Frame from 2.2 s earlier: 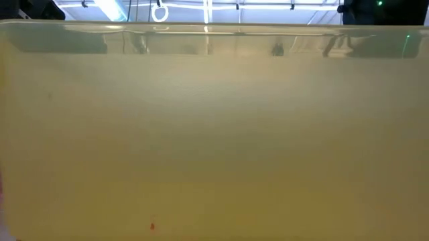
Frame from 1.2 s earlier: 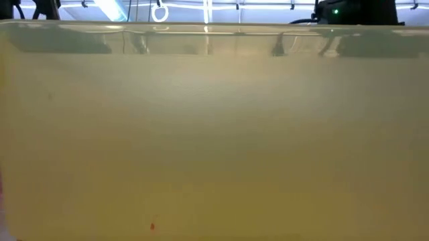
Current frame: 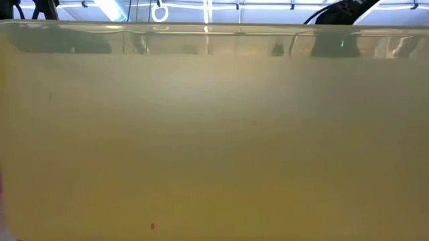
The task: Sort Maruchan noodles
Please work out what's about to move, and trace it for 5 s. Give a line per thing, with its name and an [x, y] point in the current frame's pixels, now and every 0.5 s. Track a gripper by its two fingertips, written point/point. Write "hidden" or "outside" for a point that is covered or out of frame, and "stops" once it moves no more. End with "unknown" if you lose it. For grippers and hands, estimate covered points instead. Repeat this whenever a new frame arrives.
left gripper: outside outside [94, 26]/[94, 26] [114, 17]/[114, 17] [109, 19]/[109, 19] [105, 21]/[105, 21] [102, 22]/[102, 22] [103, 21]/[103, 21] [103, 21]/[103, 21] outside outside

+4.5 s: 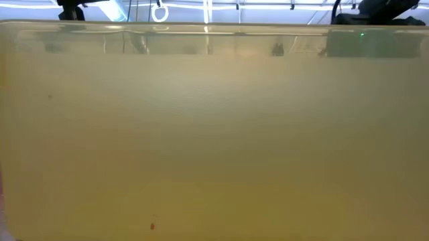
tan noodle packet: hidden hidden hidden hidden hidden hidden hidden [288, 30] [343, 33] [398, 37] hidden
left gripper: outside outside [124, 4]/[124, 4] [123, 3]/[123, 3] [130, 9]/[130, 9] [140, 10]/[140, 10] [146, 6]/[146, 6] [149, 11]/[149, 11] [157, 9]/[157, 9] [166, 7]/[166, 7] outside

